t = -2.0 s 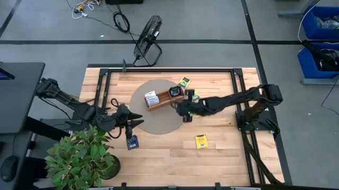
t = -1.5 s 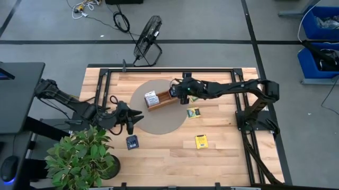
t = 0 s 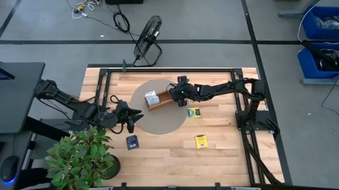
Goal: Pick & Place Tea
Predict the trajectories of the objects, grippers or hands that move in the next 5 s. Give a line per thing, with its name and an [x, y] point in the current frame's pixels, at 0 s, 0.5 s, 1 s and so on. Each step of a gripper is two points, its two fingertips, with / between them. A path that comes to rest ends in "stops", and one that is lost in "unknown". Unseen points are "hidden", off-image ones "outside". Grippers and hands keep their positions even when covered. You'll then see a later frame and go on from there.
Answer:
navy blue tea packet: [132, 142] [132, 142] [132, 142] [132, 142] [133, 142] [135, 143] [138, 145] [139, 145] [139, 145] [140, 143] [146, 138]
robot's left gripper: [141, 111]/[143, 115] [142, 112]/[143, 116] [135, 125]/[136, 129] [133, 132]/[134, 137] [133, 138]/[134, 143] [137, 141]/[137, 142] [141, 141]/[141, 141] [142, 138]/[142, 141] [140, 138]/[140, 146] [140, 139]/[140, 142] [148, 134]/[148, 134]
robot's right gripper: [174, 90]/[174, 88] [173, 92]/[173, 86] [173, 101]/[174, 93] [172, 115]/[174, 107] [175, 119]/[176, 111] [177, 118]/[179, 110] [177, 119]/[179, 111] [177, 119]/[179, 111] [179, 119]/[181, 111] [180, 118]/[182, 111] [177, 125]/[180, 118]

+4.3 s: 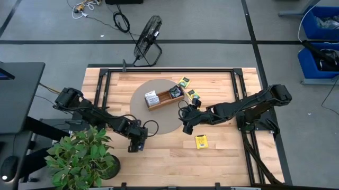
navy blue tea packet: [139, 144] [141, 141] [155, 134] [161, 130] [165, 128] [166, 126] [169, 124] [177, 116] [181, 101] [178, 92] [177, 91]
robot's left gripper: [140, 137]/[139, 144] [143, 137]/[143, 137] [156, 131]/[156, 131] [165, 125]/[165, 125] [166, 122]/[166, 122] [168, 121]/[168, 122] [168, 119]/[168, 120] [174, 122]/[174, 125] [162, 118]/[162, 119] [149, 109]/[149, 110] [149, 108]/[149, 108]
robot's right gripper: [179, 119]/[182, 111] [178, 123]/[181, 116] [174, 127]/[176, 122] [173, 129]/[174, 124] [170, 125]/[171, 121] [168, 123]/[170, 120] [170, 121]/[170, 121] [178, 113]/[178, 113] [182, 97]/[182, 97] [181, 92]/[181, 92] [179, 88]/[179, 88]

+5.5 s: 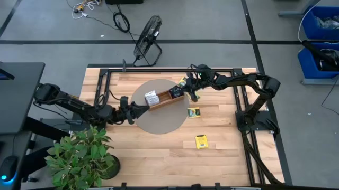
robot's right gripper: [179, 91]/[179, 91] [179, 90]/[179, 89] [179, 89]/[179, 84] [184, 78]/[186, 74] [188, 86]/[190, 83] [191, 83]/[191, 83] [199, 98]/[199, 97] [201, 100]/[200, 99] [203, 116]/[202, 113] [210, 134]/[209, 132] [209, 134]/[209, 131]

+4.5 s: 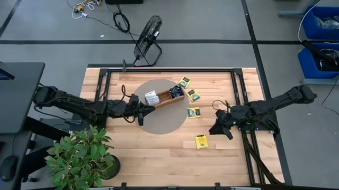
robot's right gripper: [210, 134]/[209, 132] [209, 134]/[209, 131] [207, 139]/[207, 133] [204, 140]/[205, 133] [204, 139]/[205, 134] [204, 137]/[204, 137] [203, 137]/[203, 137] [205, 144]/[206, 140] [203, 147]/[205, 138] [201, 142]/[202, 139] [202, 140]/[202, 139]

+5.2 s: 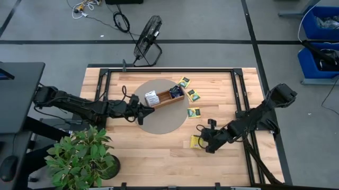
yellow tea packet: [197, 142] [191, 139] [186, 135] [181, 132] [181, 132] [181, 132] [181, 132] [181, 130] [181, 128] [180, 127] [177, 125]
robot's left gripper: [155, 109]/[155, 110] [156, 112]/[156, 112] [168, 115]/[169, 118] [174, 121]/[175, 124] [174, 120]/[175, 123] [174, 120]/[175, 123] [174, 120]/[175, 123] [174, 120]/[175, 123] [174, 119]/[175, 123] [172, 117]/[174, 119] [171, 118]/[174, 119]
robot's right gripper: [200, 137]/[200, 137] [195, 134]/[195, 134] [190, 130]/[190, 130] [189, 131]/[189, 130] [186, 133]/[186, 128] [182, 133]/[183, 124] [181, 132]/[182, 124] [182, 131]/[183, 127] [183, 126]/[183, 126] [179, 120]/[179, 119] [178, 118]/[178, 118]

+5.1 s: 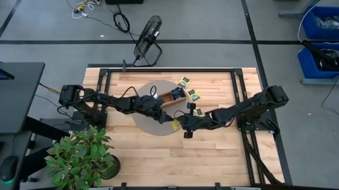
yellow tea packet: [177, 125] [174, 124] [174, 117] [172, 104] [167, 94] stops
robot's left gripper: [171, 118]/[173, 119] [172, 119]/[173, 120] [173, 116]/[173, 116] [171, 101]/[171, 101] [166, 93]/[166, 93] [164, 90]/[164, 90] [164, 93]/[164, 93] [163, 93]/[163, 93] [163, 94]/[164, 95] [162, 90]/[164, 93] [164, 83]/[166, 86]
robot's right gripper: [177, 118]/[177, 118] [175, 117]/[175, 117] [177, 117]/[177, 115] [182, 116]/[185, 109] [192, 108]/[195, 102] [193, 104]/[196, 98] [193, 102]/[197, 96] [193, 100]/[197, 95] [193, 100]/[197, 94] [193, 98]/[197, 92] [194, 102]/[197, 96]

